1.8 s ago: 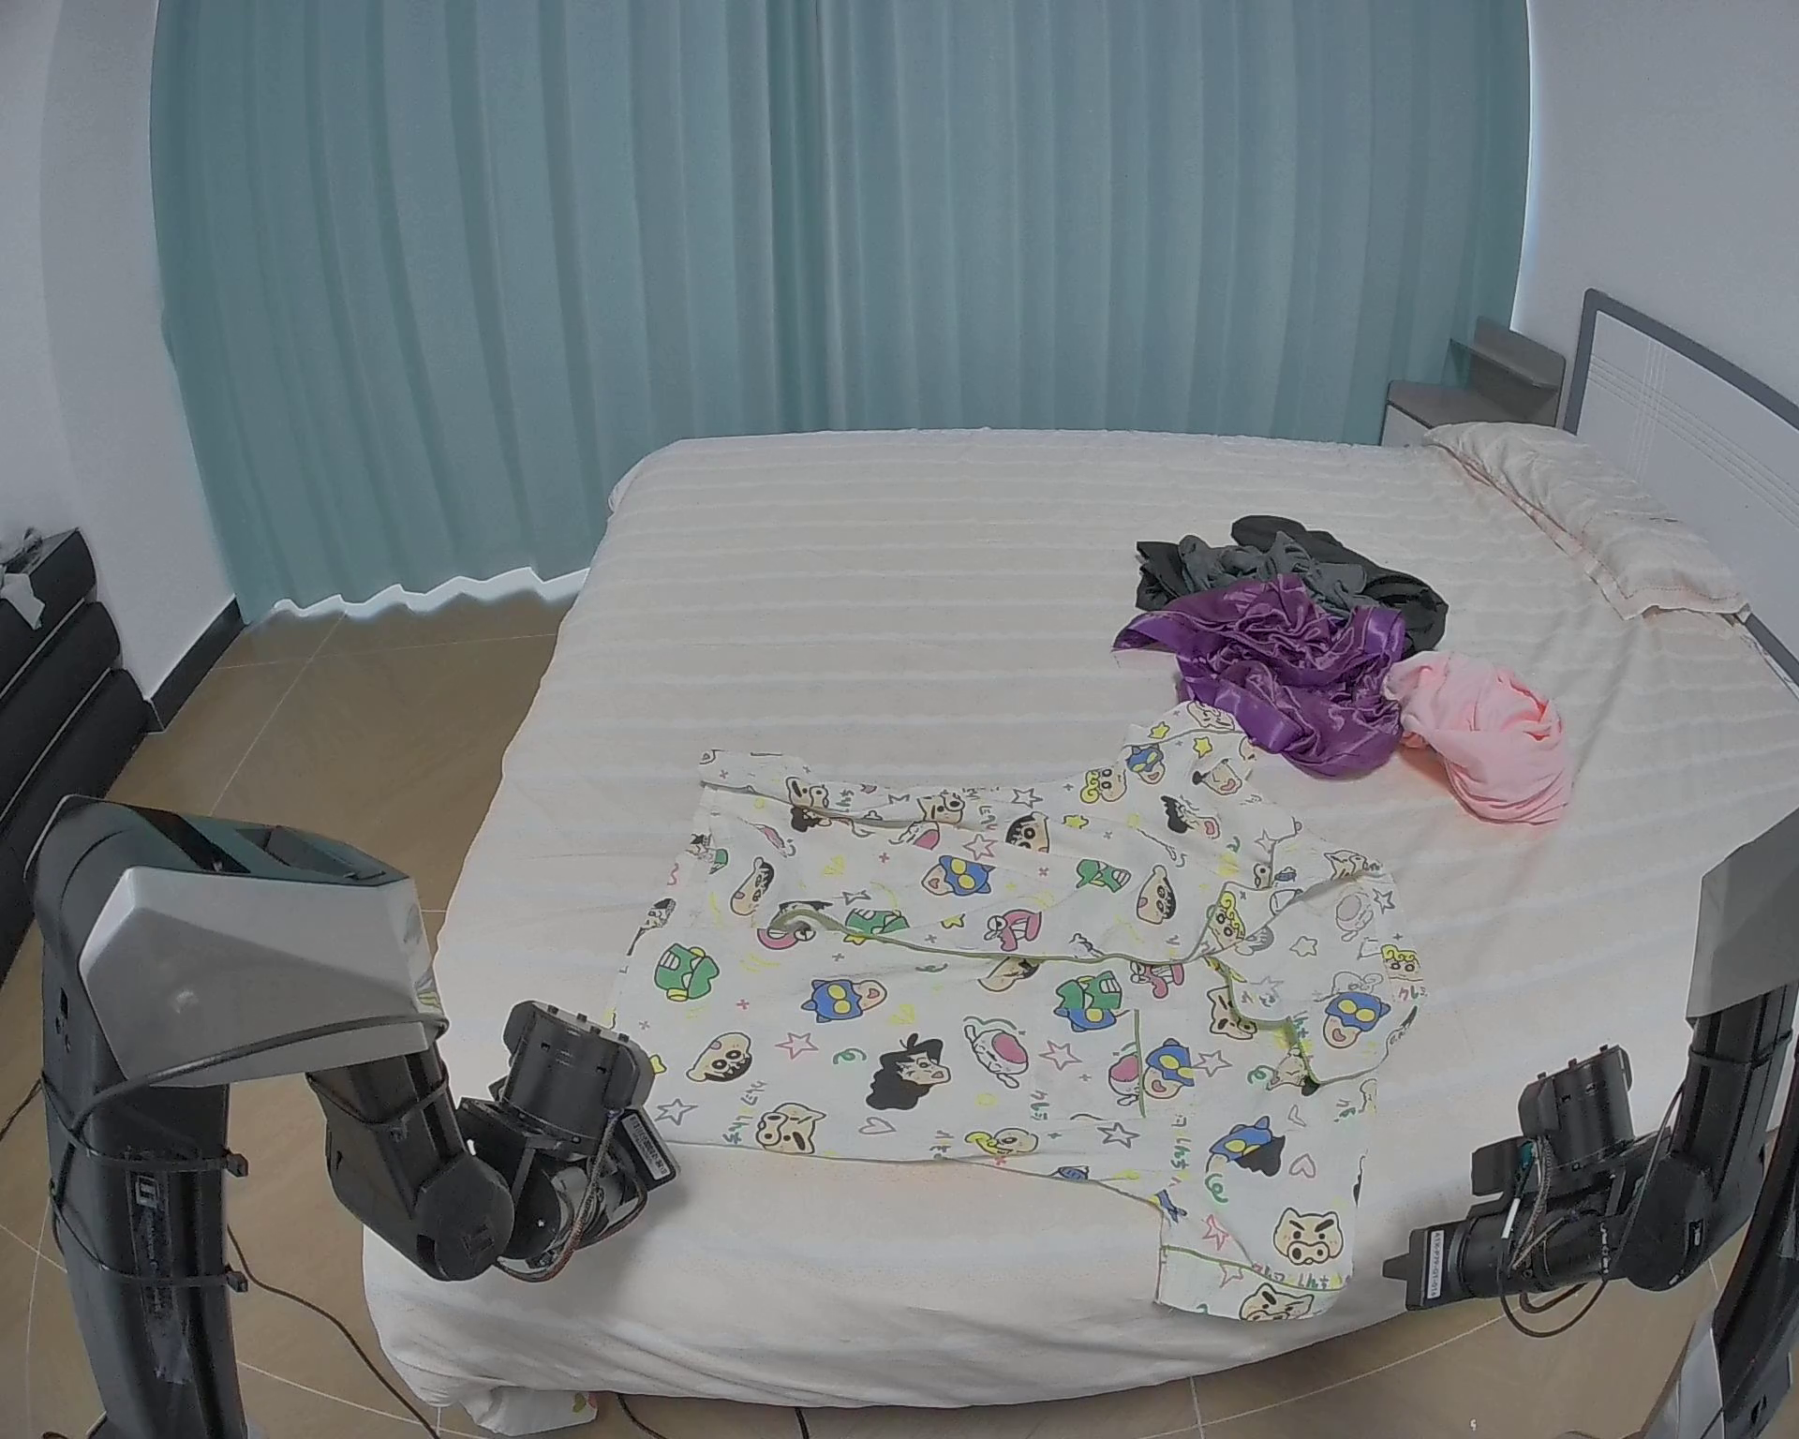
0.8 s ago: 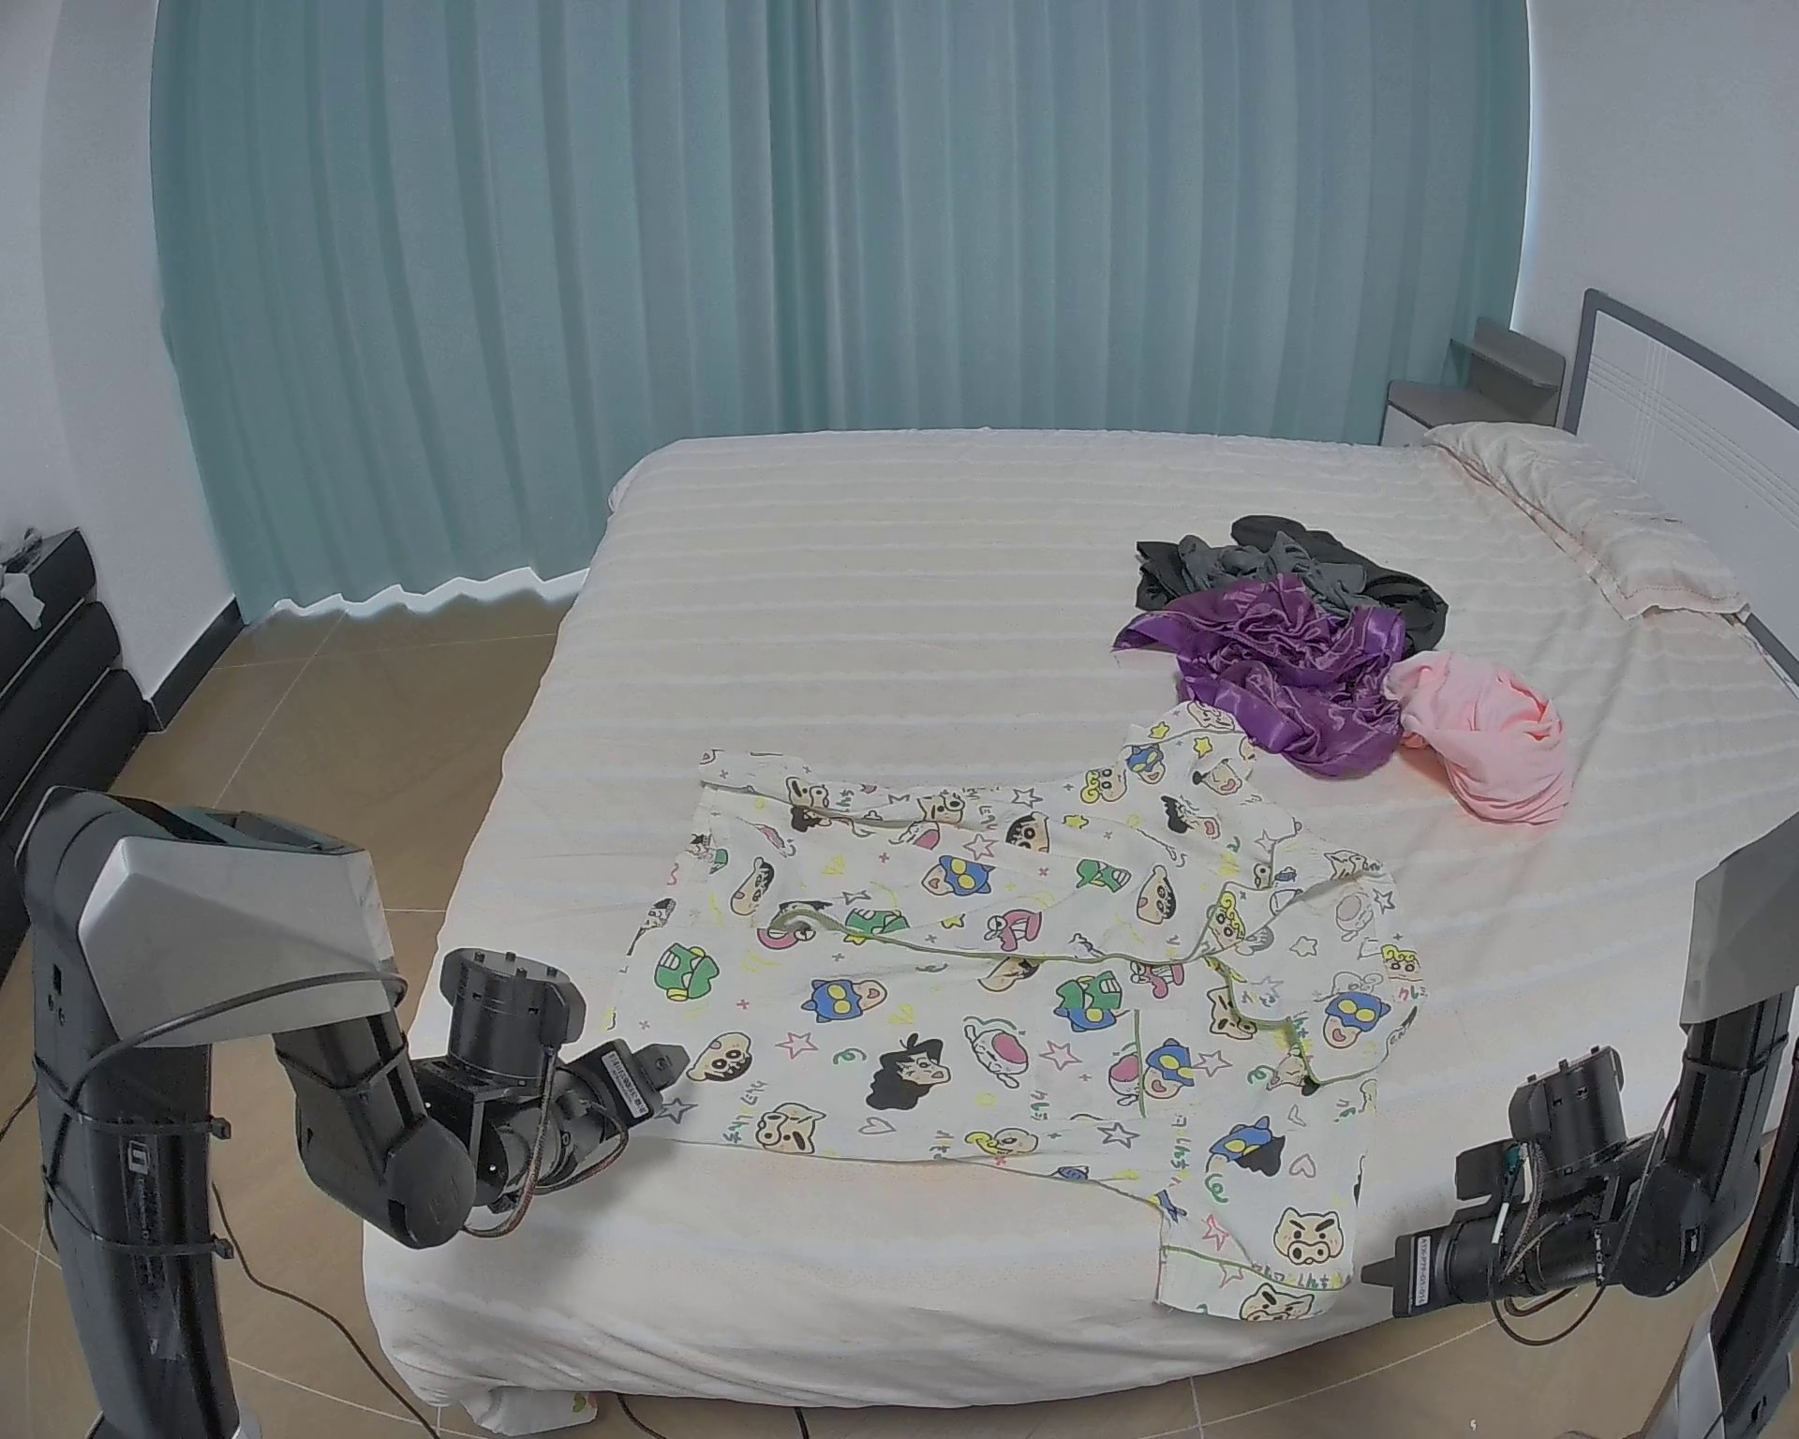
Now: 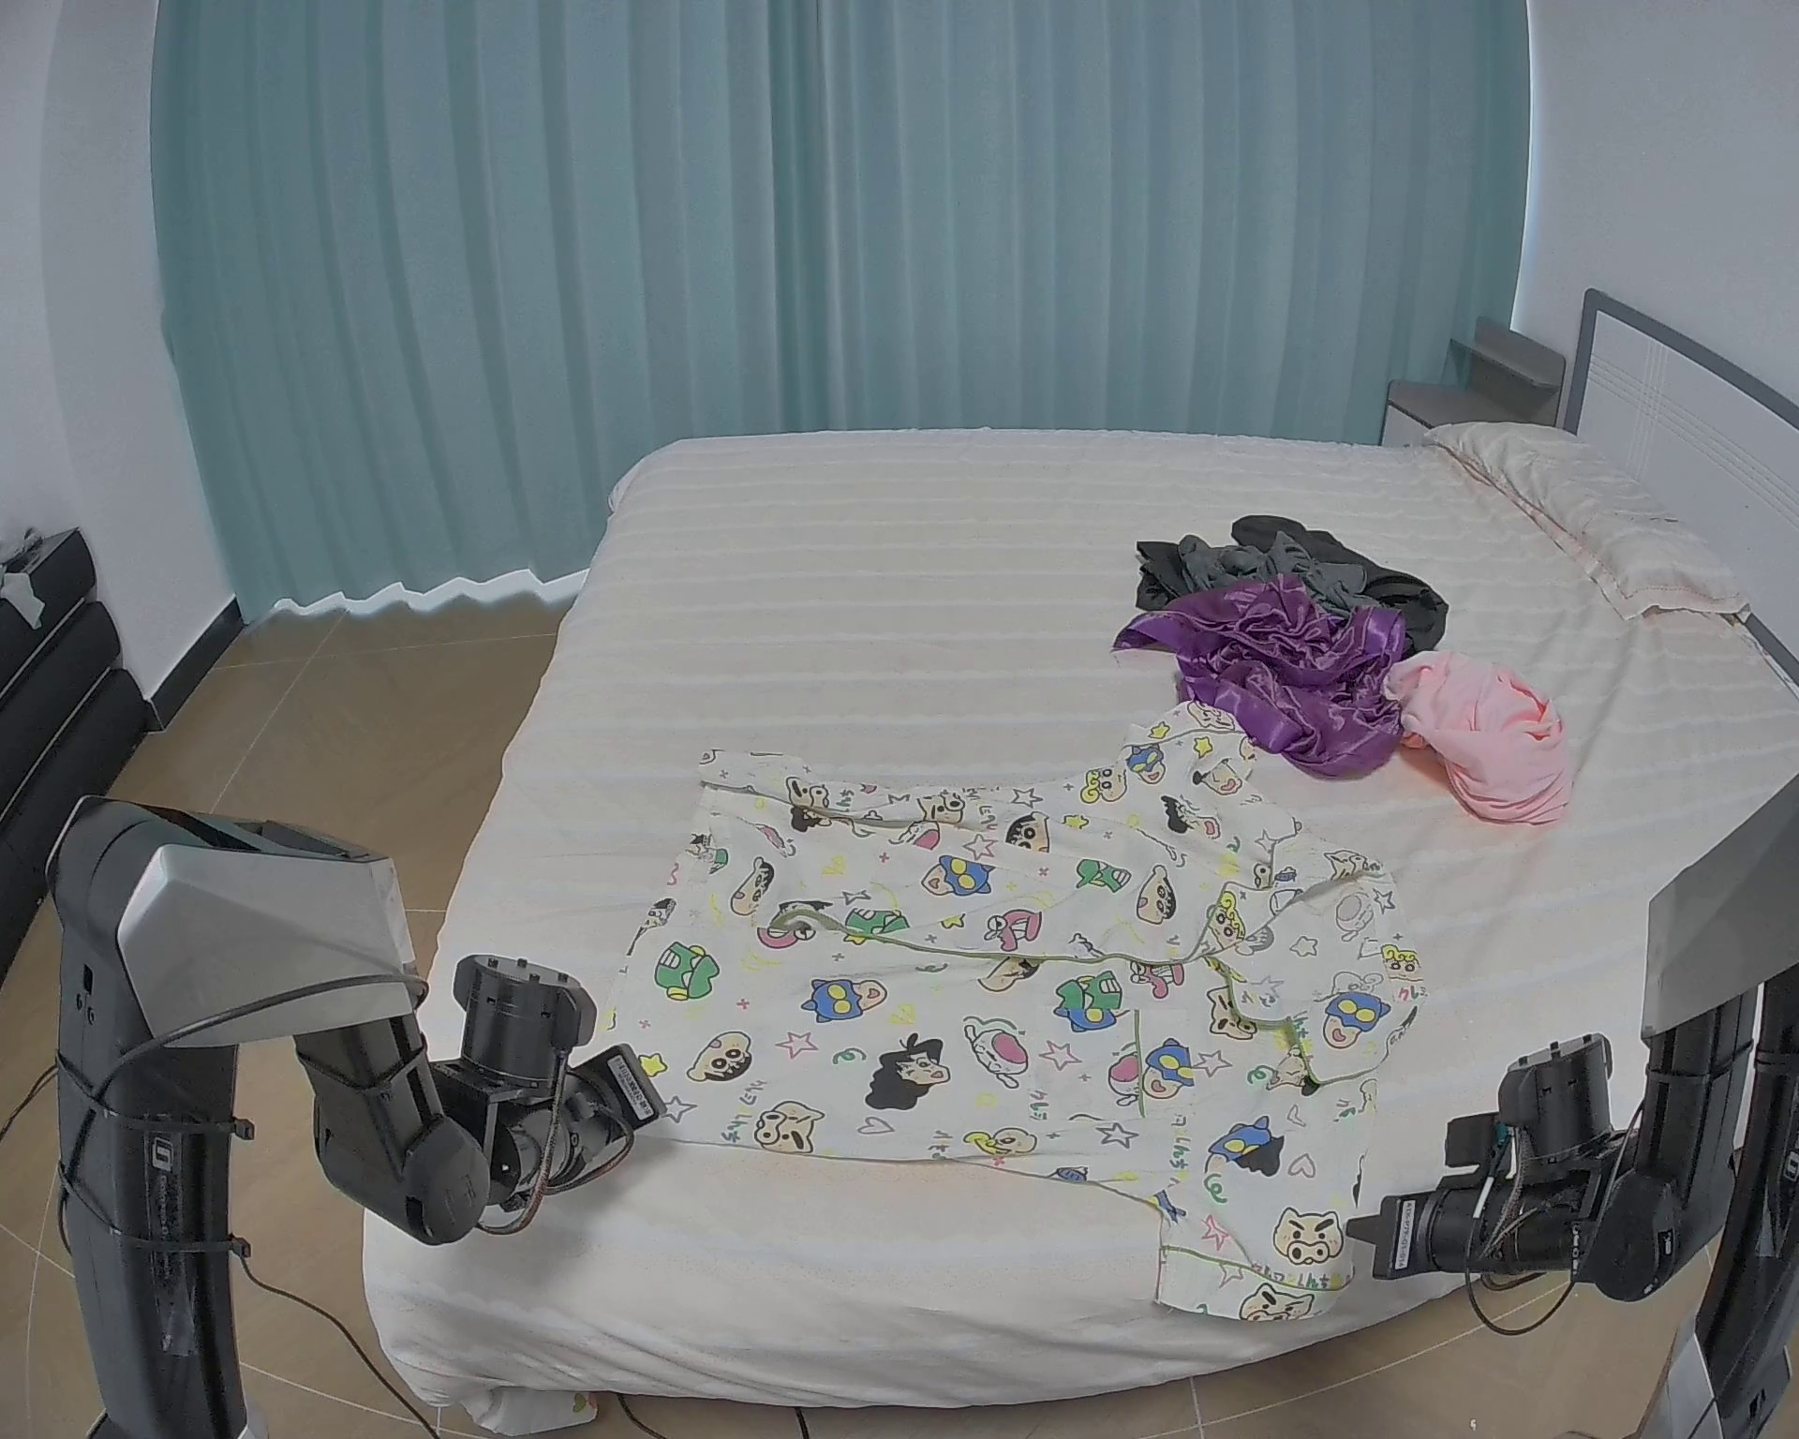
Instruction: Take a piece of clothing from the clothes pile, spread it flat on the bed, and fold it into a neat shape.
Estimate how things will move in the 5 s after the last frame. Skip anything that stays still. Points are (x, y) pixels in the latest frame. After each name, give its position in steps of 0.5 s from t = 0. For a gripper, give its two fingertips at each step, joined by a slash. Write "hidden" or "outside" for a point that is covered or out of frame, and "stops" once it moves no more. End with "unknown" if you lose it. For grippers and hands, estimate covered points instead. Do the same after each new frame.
cartoon-print pajama shirt: (1046, 986) (1046, 986) (1046, 986) (1044, 980) (1043, 975) (1043, 975) (1043, 975) (1042, 984) (1039, 1006) (1036, 1027) (1032, 1046)
robot's left gripper: (621, 1094)/(626, 1092) (617, 1096)/(622, 1093) (616, 1098)/(620, 1096) (615, 1102)/(620, 1099) (616, 1104)/(620, 1102) (618, 1105)/(623, 1103) (618, 1104)/(622, 1102) (608, 1121)/(613, 1119) (623, 1177)/(628, 1176) (604, 1252)/(610, 1252) (598, 1297)/(606, 1298)
robot's right gripper: (1352, 1231)/(1357, 1230) (1276, 1236)/(1376, 1220) (1288, 1184)/(1316, 1181) (1332, 1085)/(1337, 1085) (1305, 1067)/(1377, 1078) (1316, 1150)/(1404, 1156) (1293, 1176)/(1356, 1175) (1369, 1196)/(1374, 1196) (1425, 1212)/(1430, 1212) (1440, 1237)/(1445, 1237) (1432, 1260)/(1443, 1258)

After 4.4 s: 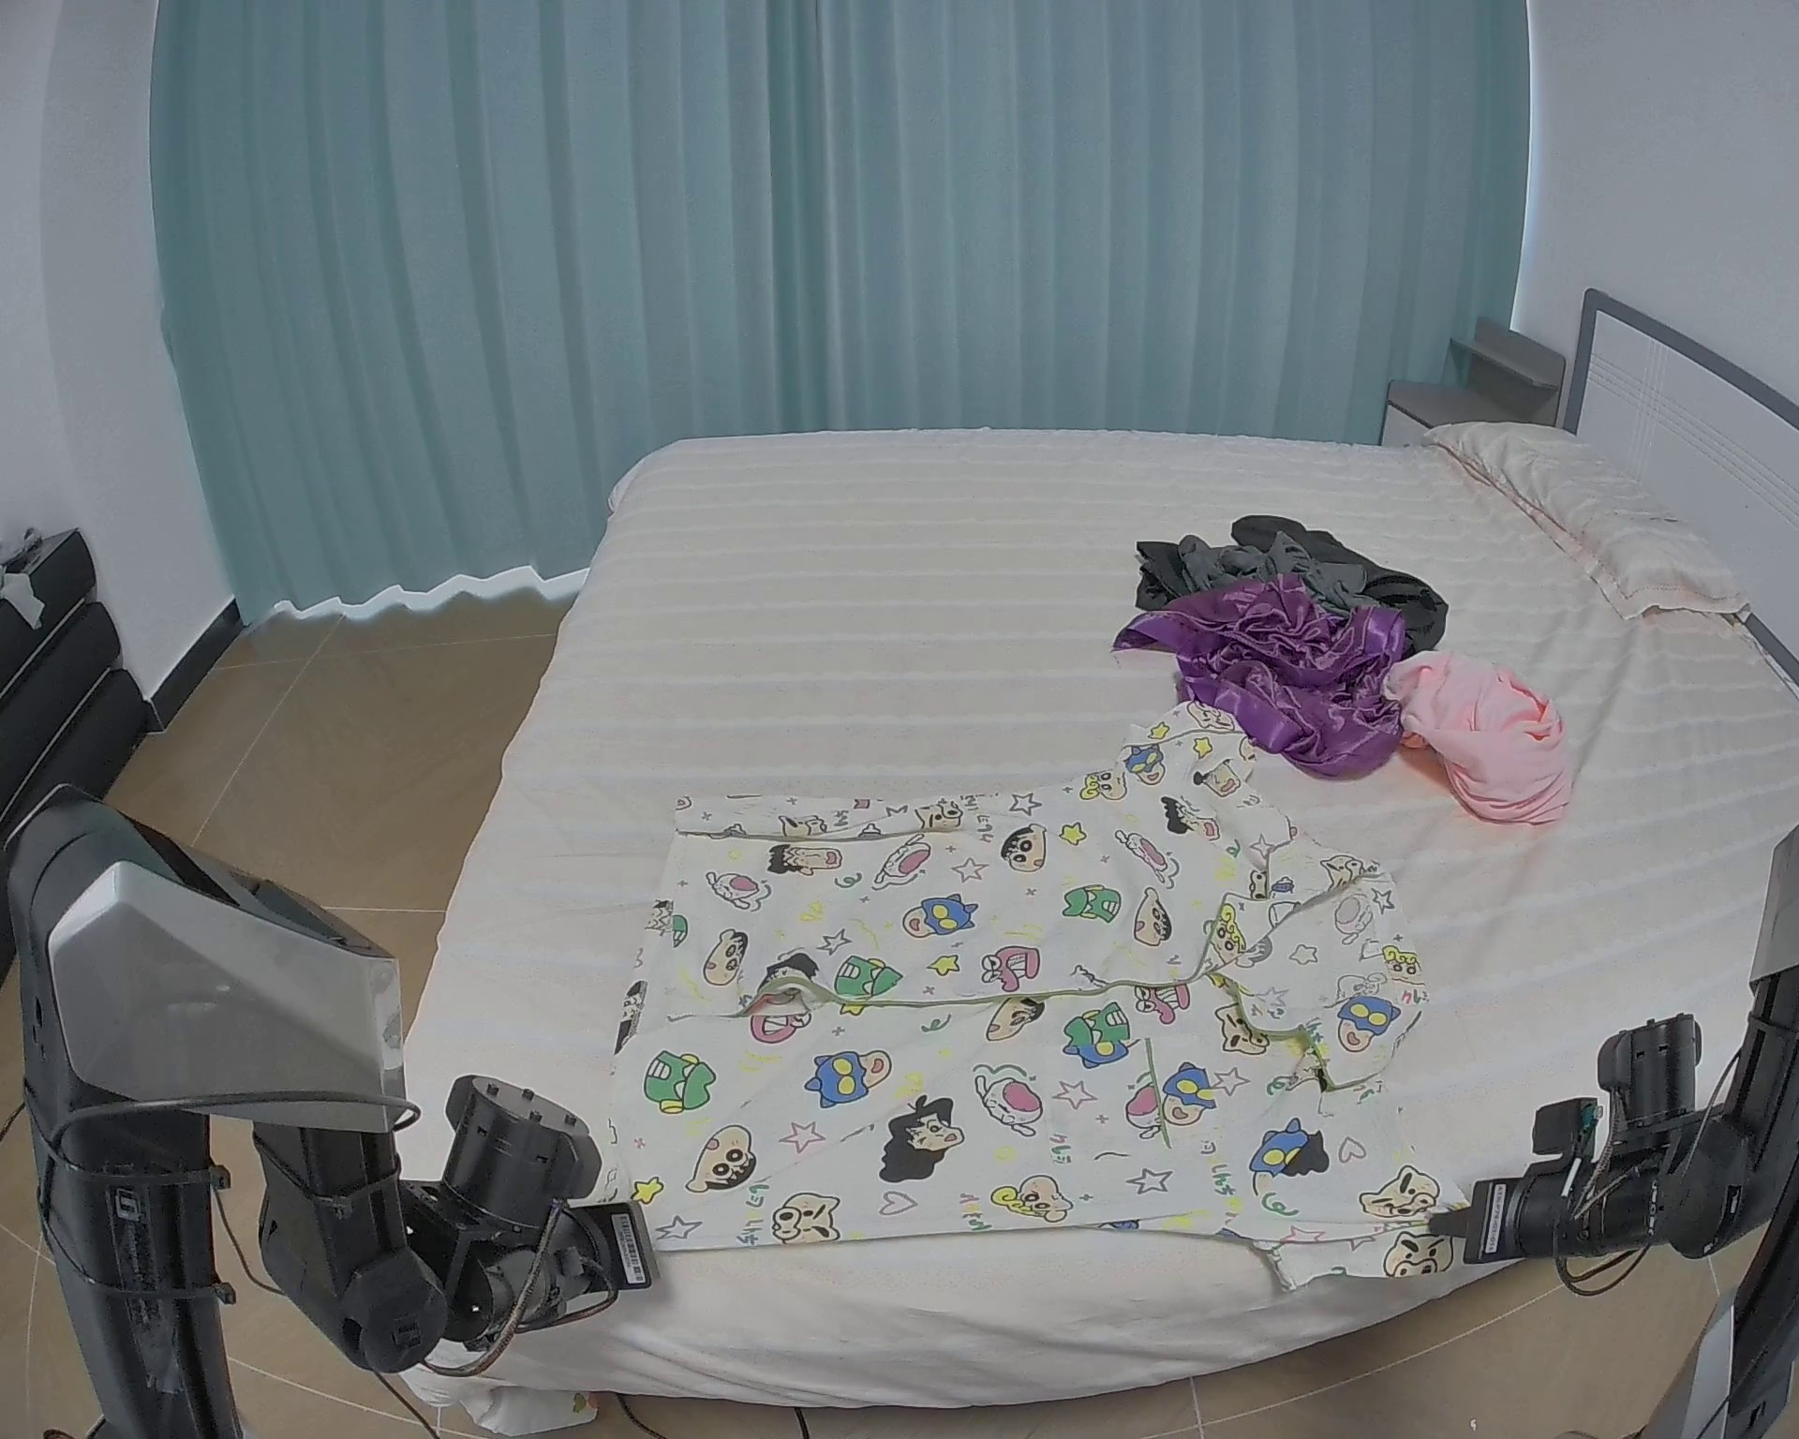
cartoon-print pajama shirt: (1037, 1023) (1033, 1042) (1028, 1046) (1023, 1046) (1026, 1093) (1021, 1148) (999, 1160) (981, 1183) (981, 1211) stops
robot's left gripper: (605, 1235)/(611, 1235) (599, 1296)/(605, 1297) (521, 1274)/(659, 1285) (469, 1149)/(608, 1140) (483, 1110)/(617, 1082) (511, 1133)/(645, 1103) (522, 1135)/(655, 1103) (539, 1115)/(665, 1063) (563, 1000)/(671, 919) (619, 988)/(717, 913) (662, 1023)/(757, 950)
robot's right gripper: (1440, 1228)/(1445, 1228) (1436, 1256)/(1441, 1256) (1392, 1252)/(1484, 1240) (1351, 1135)/(1432, 1166) (1336, 1118)/(1417, 1147) (1336, 1133)/(1418, 1160) (1334, 1144)/(1418, 1169) (1332, 1146)/(1416, 1171) stops

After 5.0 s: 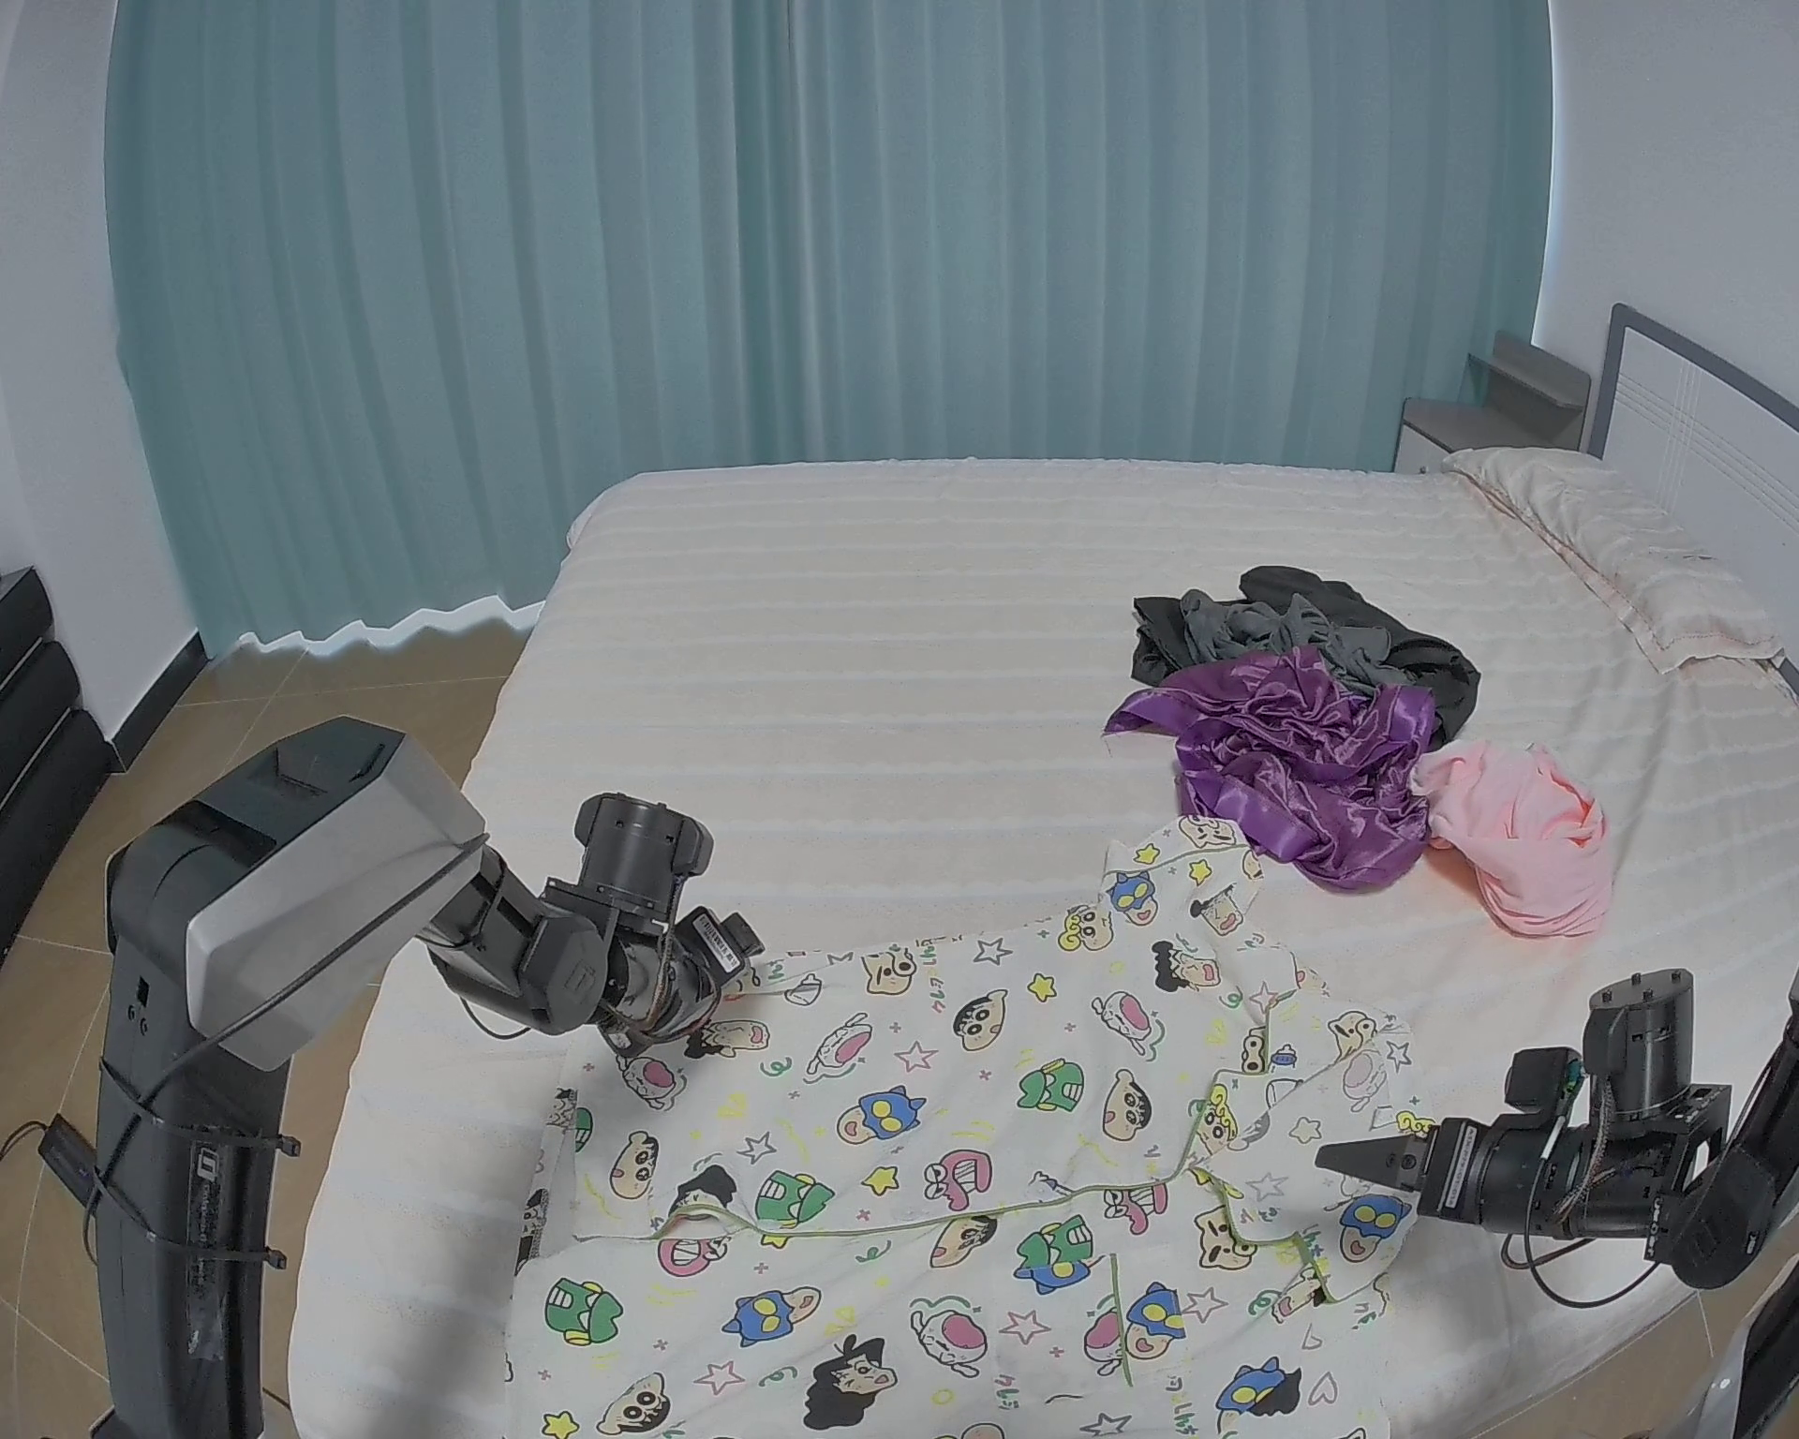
robot's left gripper: (662, 1023)/(757, 950) (658, 902)/(739, 821) (573, 882)/(643, 796) (570, 1030)/(645, 940) (542, 1082)/(624, 1010) (561, 1099)/(648, 1054) (561, 1123)/(653, 1093) (570, 1143)/(667, 1122) (604, 1136)/(608, 1135) (558, 1115)/(562, 1114) (531, 1127)/(535, 1126)

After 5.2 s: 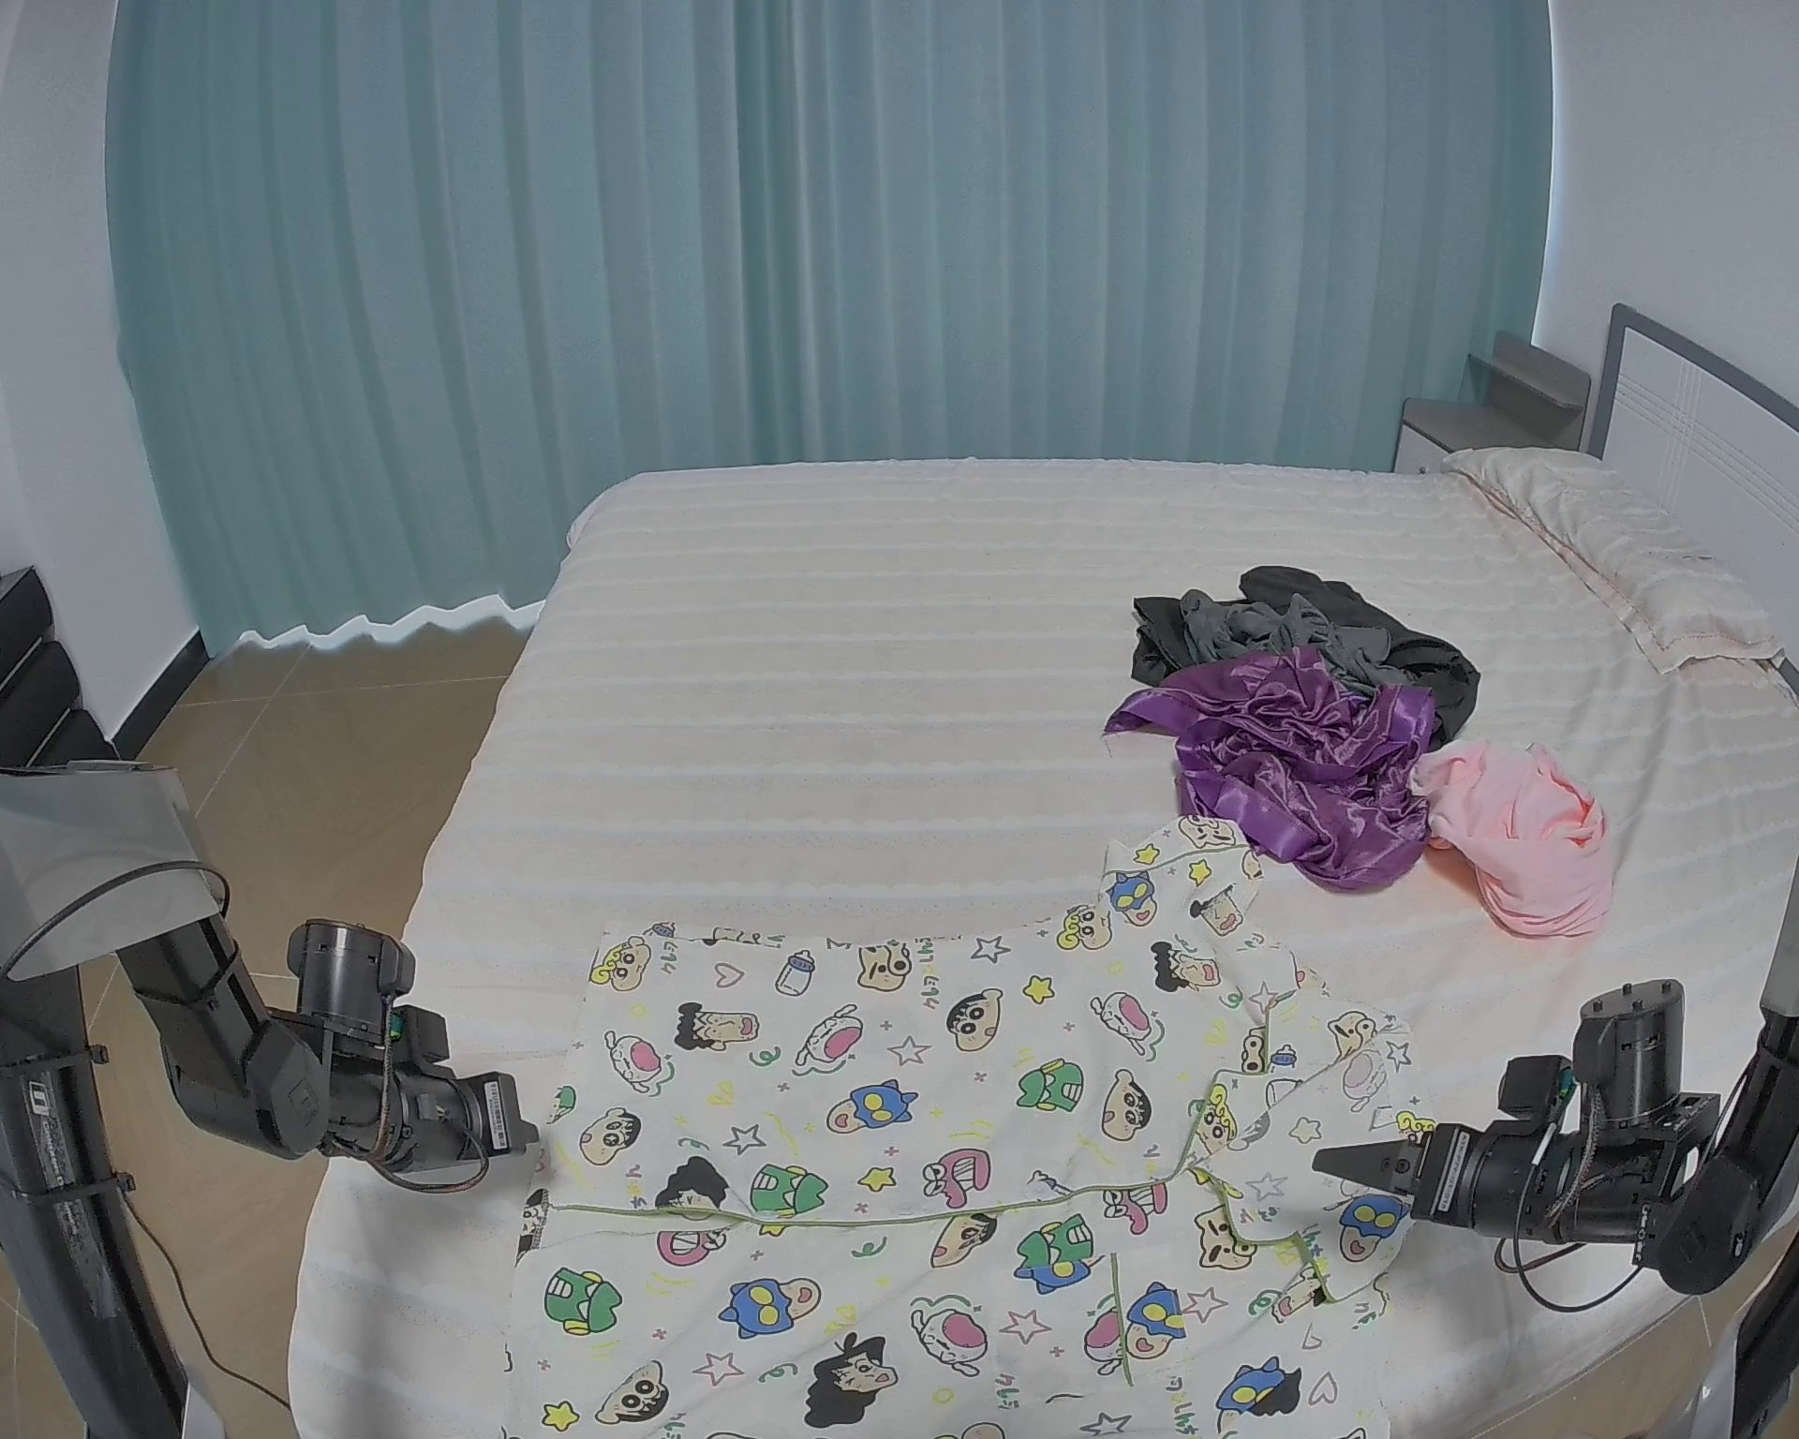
cartoon-print pajama shirt: (975, 1217) (975, 1217) (975, 1217) (975, 1217) (975, 1217) (975, 1217) (975, 1217) (976, 1217) (978, 1217) (978, 1211) (975, 1163)
robot's left gripper: (530, 1138)/(533, 1137) (516, 1138)/(520, 1137) (510, 1124)/(514, 1123) (512, 1129)/(516, 1127) (516, 1134)/(520, 1132) (518, 1140)/(521, 1139) (522, 1148)/(526, 1147) (523, 1150)/(527, 1148) (524, 1152)/(528, 1151) (522, 1155)/(525, 1153) (515, 1256)/(519, 1254)
robot's right gripper: (1321, 1156)/(1404, 1180) (1376, 1081)/(1452, 1124) (1396, 1056)/(1470, 1105) (1371, 1074)/(1445, 1117) (1318, 966)/(1398, 1010) (1246, 934)/(1335, 941) (1229, 952)/(1308, 954) (1274, 977)/(1277, 977) (1254, 966)/(1321, 980) (1318, 985)/(1400, 1013) (1397, 1061)/(1470, 1115)

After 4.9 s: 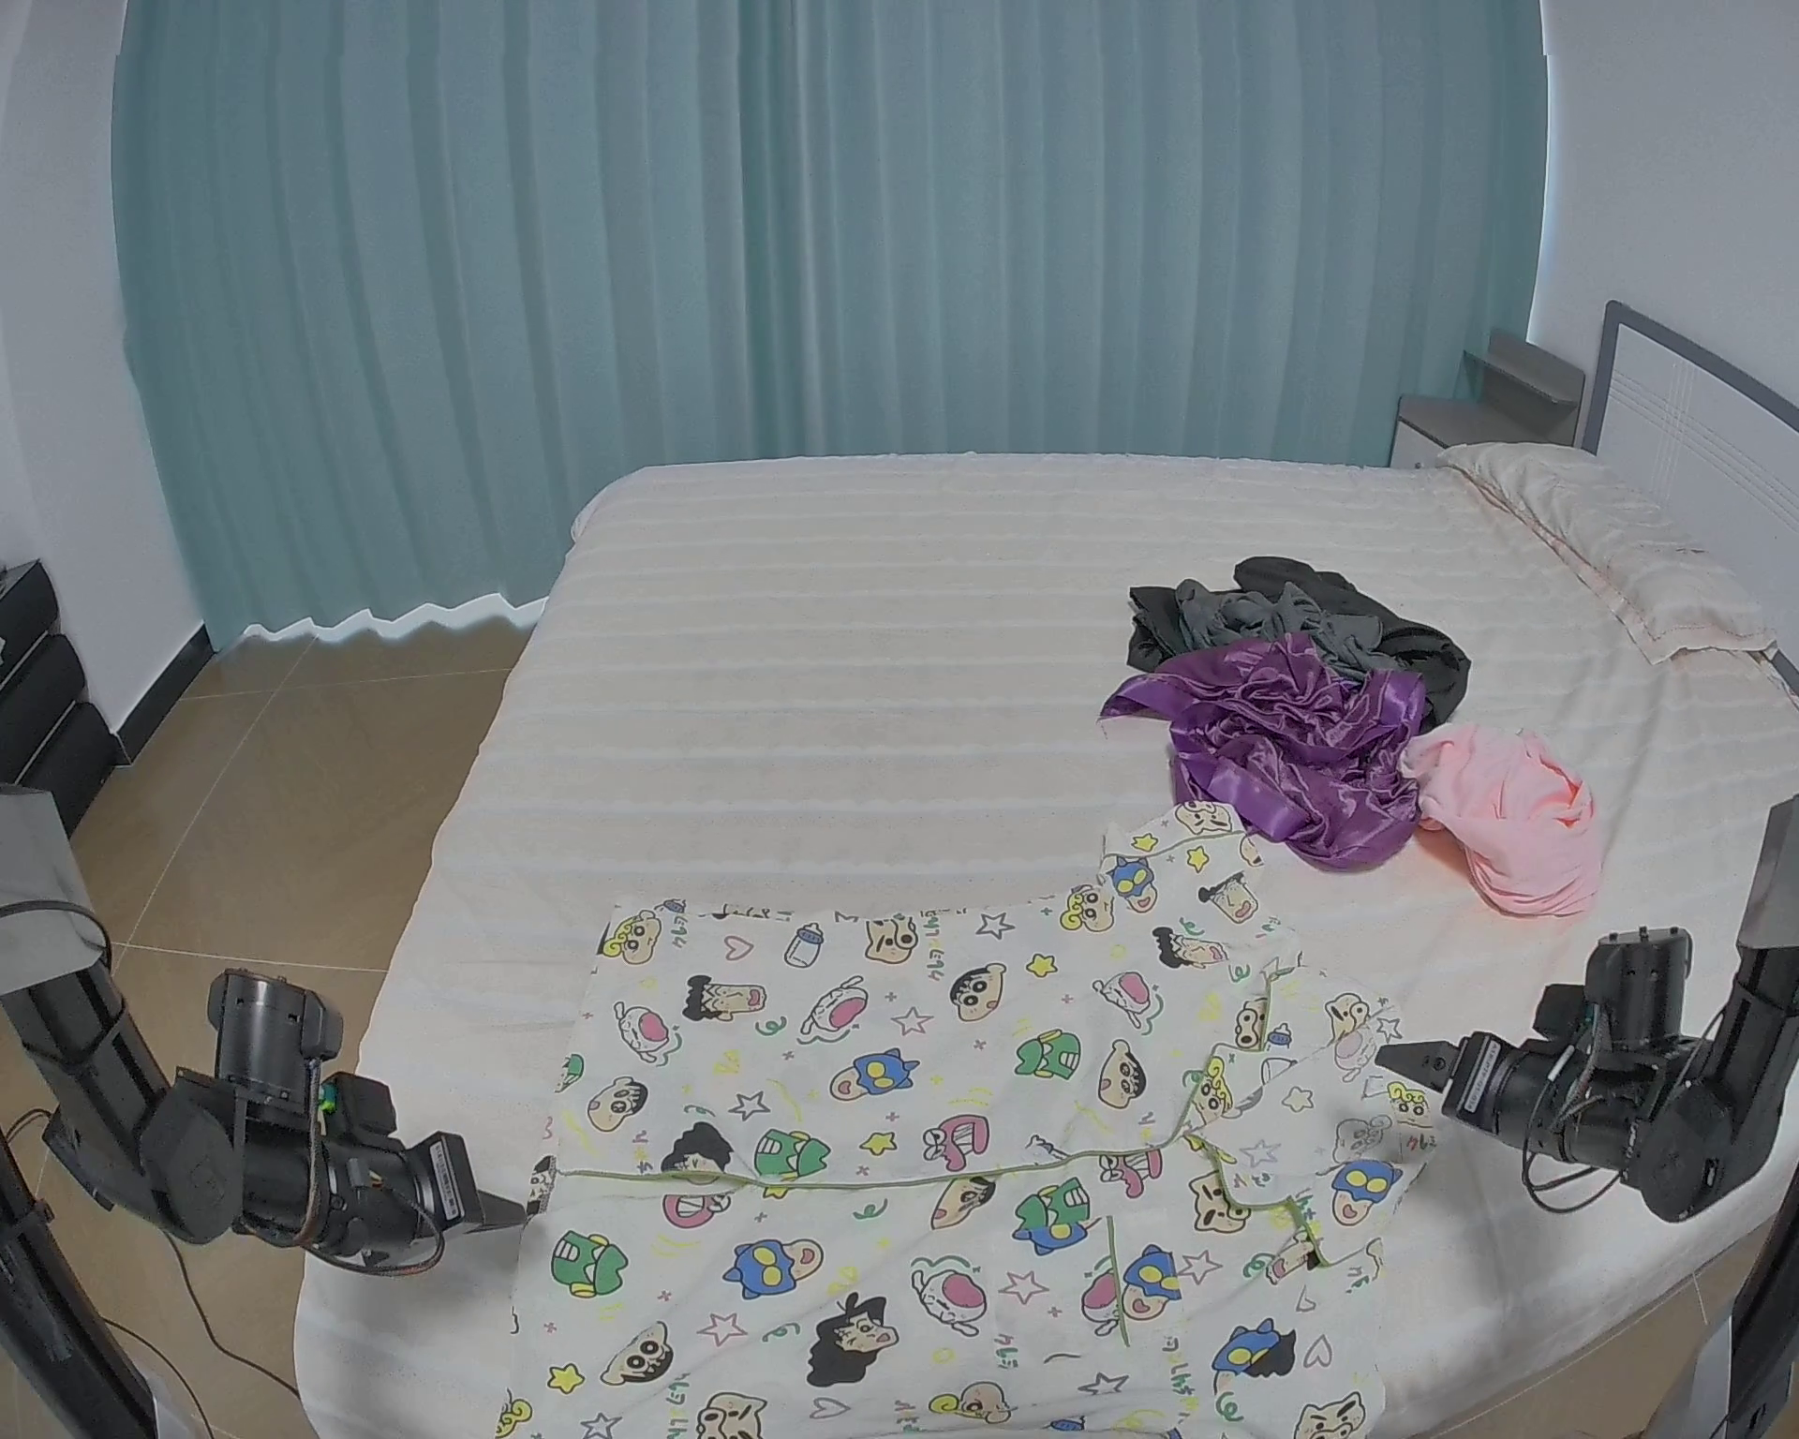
cartoon-print pajama shirt: (975, 1186) (973, 1071) (971, 1046) (970, 1026) (970, 1026) (970, 1026) (970, 1025) (971, 1016) (971, 1008) (970, 1006) (974, 988)
robot's left gripper: (518, 1236)/(522, 1235) (510, 1281)/(513, 1280) (498, 1315)/(557, 1289) (511, 1288)/(617, 1221) (533, 1307)/(647, 1251) (531, 1272)/(636, 1207) (569, 1227)/(573, 1224) (556, 1162)/(560, 1158) (534, 1115)/(537, 1111) stops
robot's right gripper: (1390, 1061)/(1466, 1106) (1385, 1075)/(1458, 1135) (1385, 1076)/(1458, 1136) (1381, 1076)/(1455, 1136) (1379, 1077)/(1453, 1135) (1378, 1076)/(1452, 1134) (1367, 1090)/(1443, 1146) (1327, 1113)/(1409, 1158) (1251, 1121)/(1336, 1149) (1231, 1123)/(1307, 1146) (1291, 1056)/(1294, 1057)

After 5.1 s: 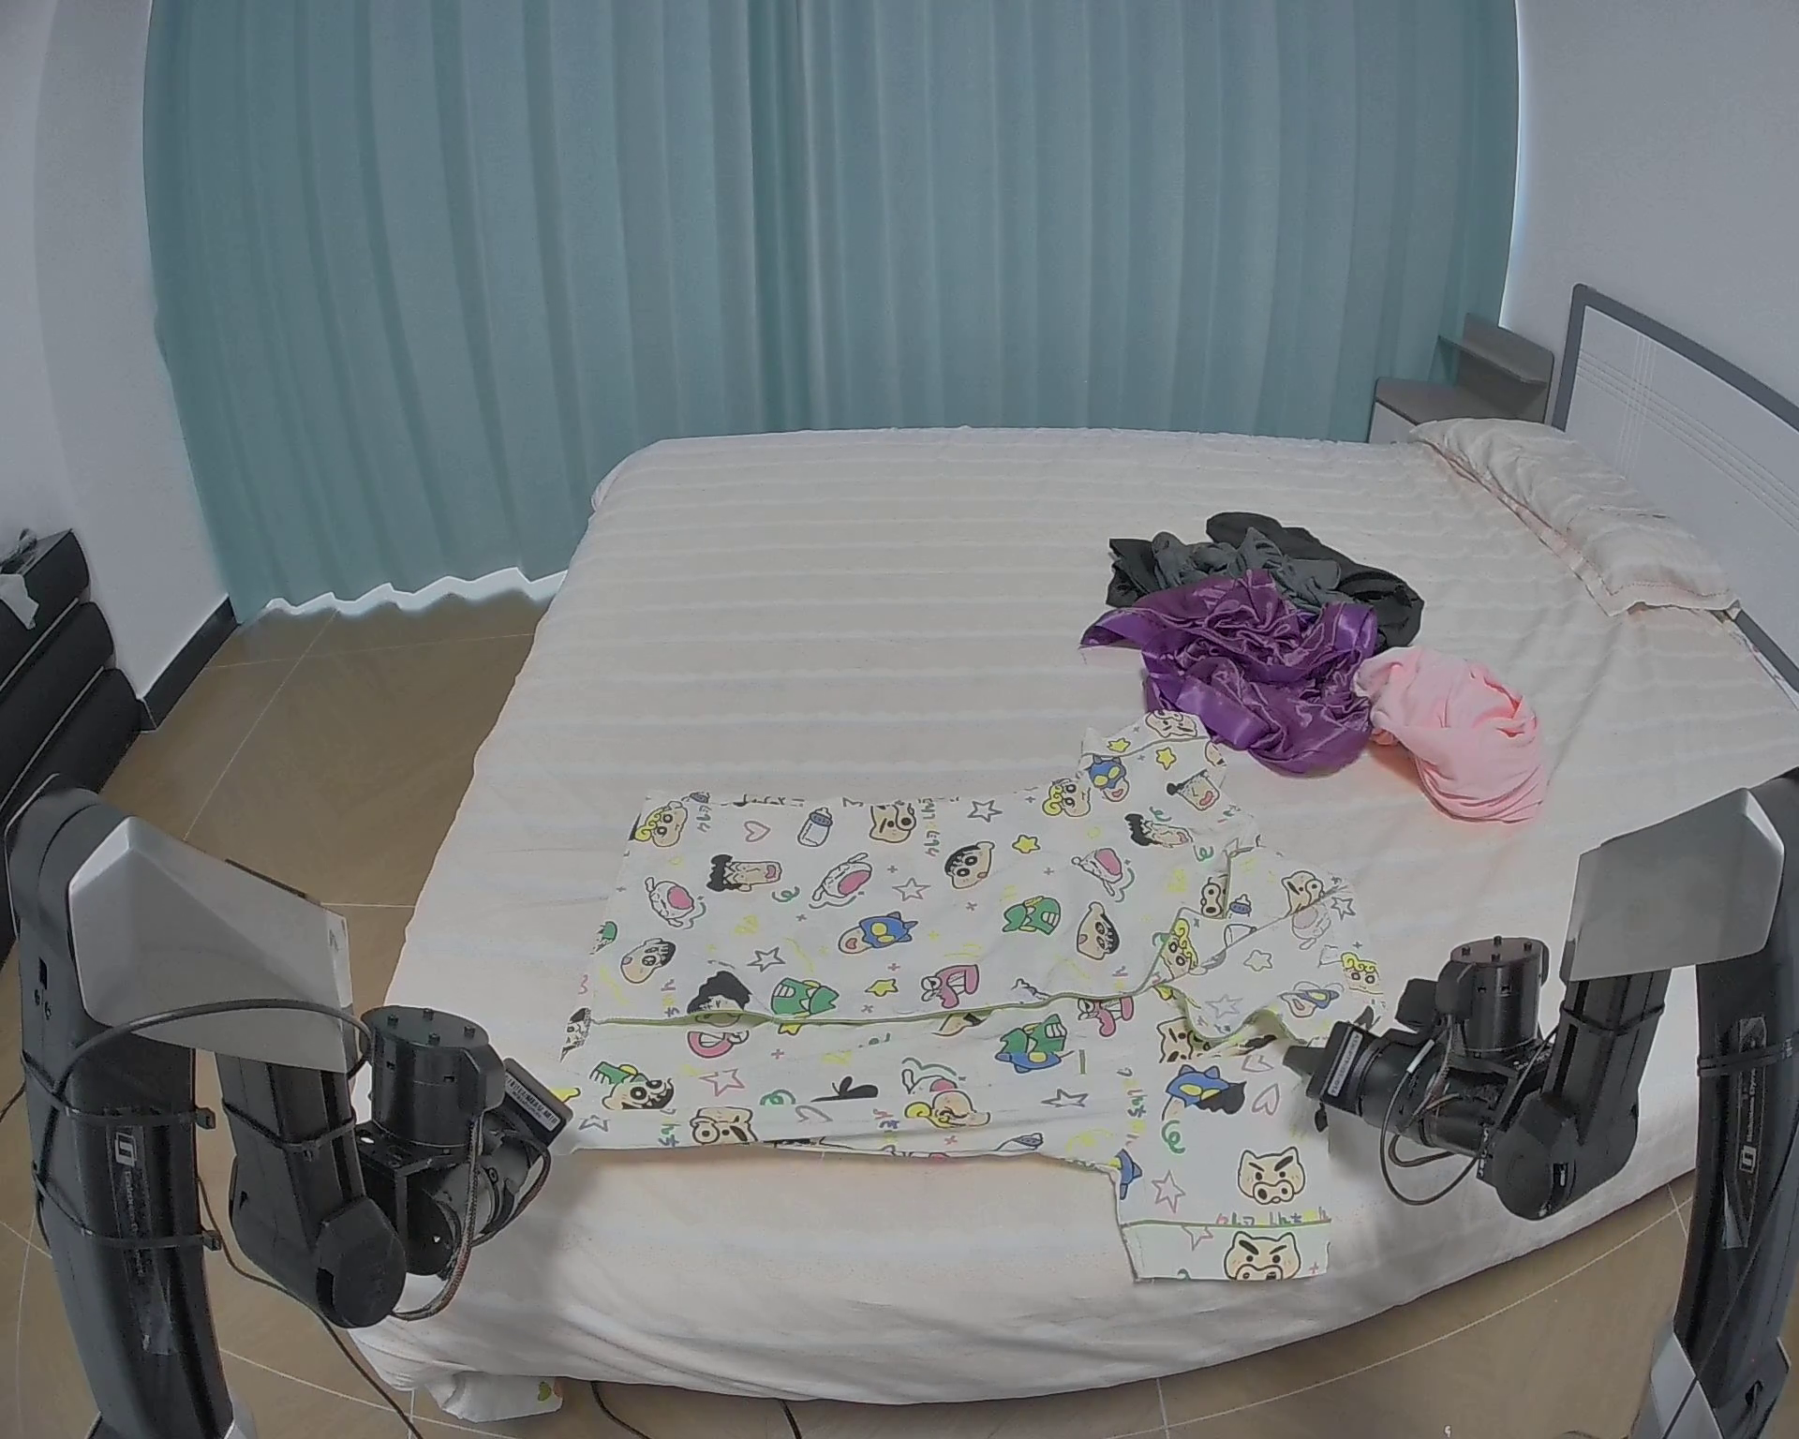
cartoon-print pajama shirt: (975, 984) (975, 985) (975, 986) (975, 986) (975, 986) (976, 990) (978, 1008) (983, 1026) (988, 1045) (980, 1069) (971, 1094)
robot's left gripper: (529, 1109)/(532, 1105) (533, 1116)/(537, 1112) (534, 1113)/(538, 1109) (535, 1116)/(538, 1112) (535, 1117)/(538, 1113) (535, 1120)/(538, 1116) (526, 1131)/(530, 1127) (550, 1221)/(555, 1220) (547, 1246)/(553, 1246) (531, 1287)/(538, 1288) (508, 1312)/(515, 1312)
robot's right gripper: (1294, 1048)/(1298, 1050) (1290, 1037)/(1369, 1073) (1329, 1128)/(1411, 1154) (1264, 1221)/(1356, 1217) (1243, 1247)/(1327, 1237) (1289, 1245)/(1293, 1245) (1343, 1284)/(1348, 1284) (1398, 1320)/(1403, 1319) (1418, 1352)/(1423, 1350) (1427, 1367)/(1432, 1365) (1430, 1375)/(1435, 1373)

